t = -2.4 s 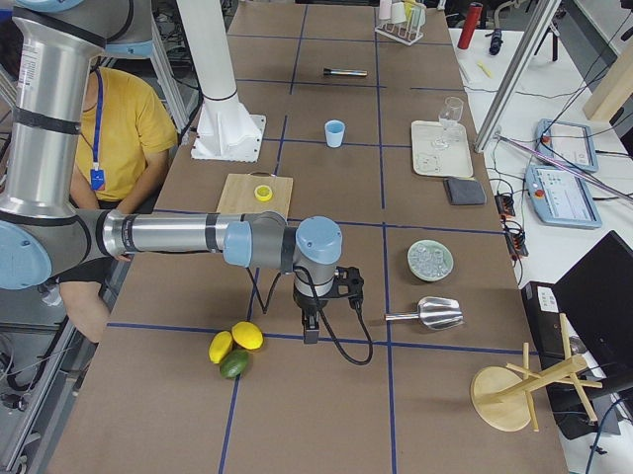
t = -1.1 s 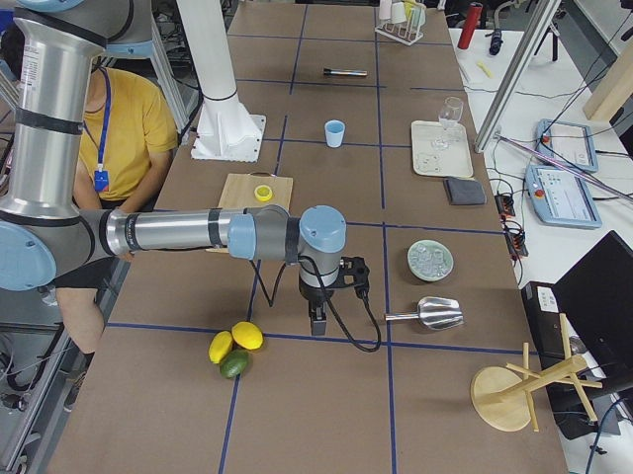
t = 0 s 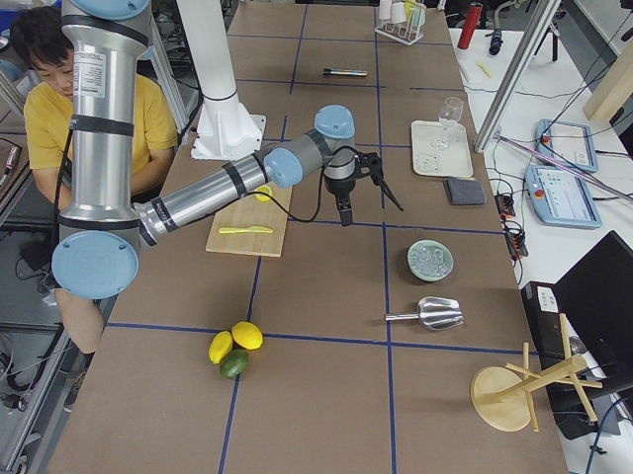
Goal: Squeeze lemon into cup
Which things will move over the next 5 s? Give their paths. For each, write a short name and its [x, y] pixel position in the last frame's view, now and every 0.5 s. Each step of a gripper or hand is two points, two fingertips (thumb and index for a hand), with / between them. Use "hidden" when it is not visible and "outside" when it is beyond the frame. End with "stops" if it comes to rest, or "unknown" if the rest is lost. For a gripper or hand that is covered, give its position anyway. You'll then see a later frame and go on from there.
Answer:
lemon slice: [263, 191] [263, 191] [263, 191] [263, 191] [264, 191] [266, 192] [266, 192] [266, 188] [269, 178] [275, 162] [281, 146]
lemon slice: [263, 193] [263, 193] [263, 193] [263, 193] [264, 193] [265, 194] [266, 194] [266, 191] [268, 185] [274, 179] [280, 174]
hand on the left: outside [107, 242]/[105, 255] [109, 242]/[107, 253] [112, 242]/[110, 252] [112, 241]/[110, 251] [111, 240]/[110, 251] [111, 240]/[110, 251] [111, 240]/[110, 251] [112, 240]/[111, 251] [115, 242]/[116, 252] [118, 244]/[122, 254]
hand on the right: outside [37, 94]/[23, 97] [40, 99]/[26, 101] [44, 105]/[30, 106] outside outside outside outside outside outside [113, 239]/[130, 254]
robot's right gripper: [340, 200]/[346, 225] [318, 175]/[321, 196] [291, 166]/[291, 185] [274, 172]/[273, 189] [268, 178]/[266, 196] [265, 185]/[264, 202] [265, 186]/[264, 203] [266, 186]/[265, 198] [269, 175]/[267, 187] [273, 169]/[272, 181] [281, 154]/[281, 155]

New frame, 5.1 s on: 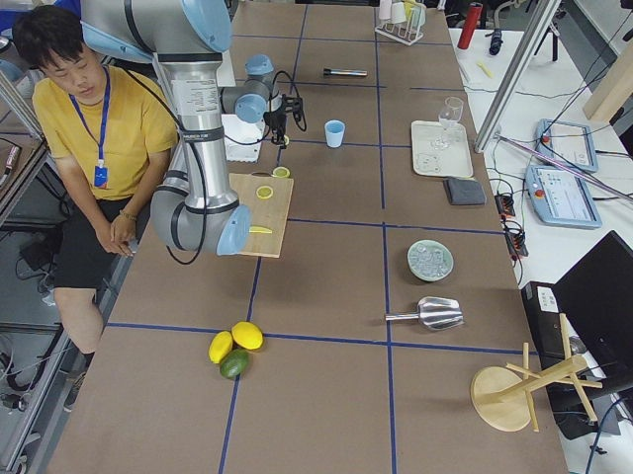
lemon slice: [283, 142] [302, 124] [322, 107] [331, 104] [336, 108] [338, 110] hidden hidden hidden hidden hidden
robot's right gripper: [284, 148]/[284, 149] [304, 122]/[303, 122] [323, 112]/[323, 112] [330, 111]/[330, 112] [337, 117]/[337, 118] [338, 111]/[336, 122] [337, 107]/[336, 121] [351, 122]/[354, 138] [375, 161]/[384, 180] [360, 234]/[364, 259] [329, 280]/[334, 312]

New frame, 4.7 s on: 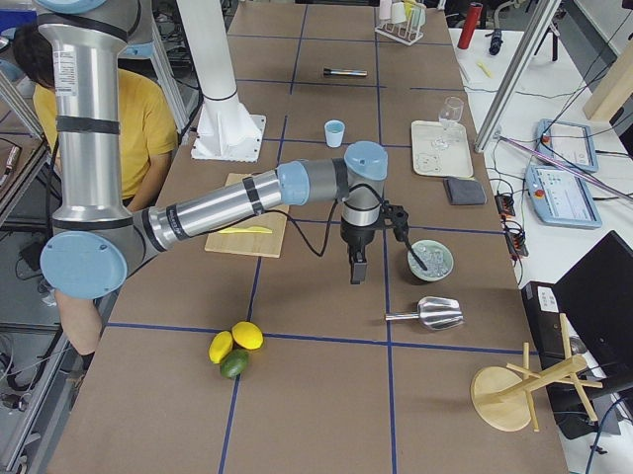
steel muddler with black tip: [345, 72] [345, 72] [345, 72] [345, 72] [345, 72] [345, 72] [345, 72] [346, 72] [351, 72] [356, 73] [360, 74]
robot's left gripper: outside outside/[350, 7] [369, 5]/[359, 12] [378, 14]/[367, 20] [365, 41]/[359, 47] [356, 58]/[354, 65] [356, 63]/[354, 71] [357, 71]/[356, 79] [355, 76]/[354, 81] [356, 76]/[355, 80] [374, 77]/[372, 79]
robot's right gripper: [350, 255]/[354, 283] [322, 285]/[327, 318] [320, 287]/[323, 319] [319, 288]/[322, 321] [317, 290]/[321, 323] stops

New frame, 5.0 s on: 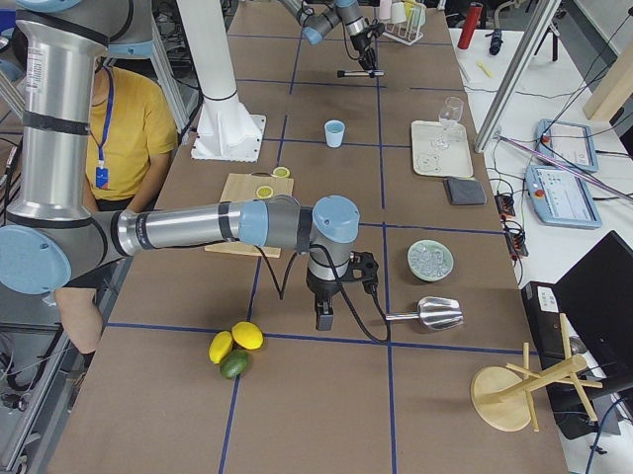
steel muddler with black tip: [360, 73] [356, 81] [351, 89] [349, 102] [348, 109] [349, 104] [350, 98] [350, 92] [351, 82] [353, 71] [350, 67]
robot's left gripper: [373, 77]/[371, 79] [373, 82]/[370, 84] [364, 87]/[360, 88] [363, 100]/[359, 102] [360, 109]/[355, 111] [359, 116]/[355, 118] [359, 103]/[354, 105] [363, 89]/[358, 91] [373, 90]/[369, 94] [367, 77]/[364, 81] [361, 69]/[359, 74]

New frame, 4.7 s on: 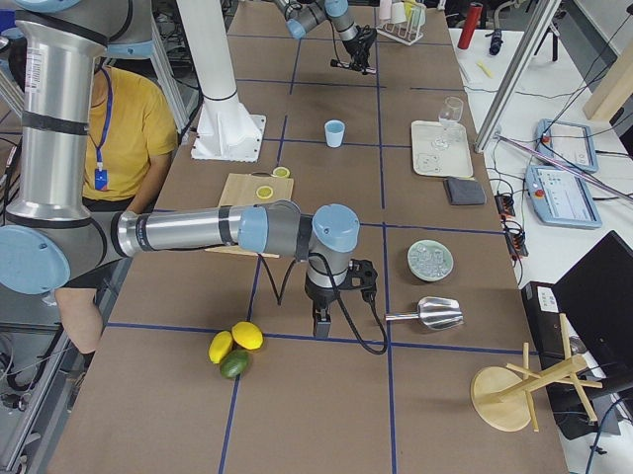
robot's left gripper: [365, 72]/[362, 77] [359, 70]/[357, 74] [356, 71]/[355, 75] [358, 67]/[355, 77] [376, 37]/[368, 51] [379, 3]/[371, 14] outside outside stops

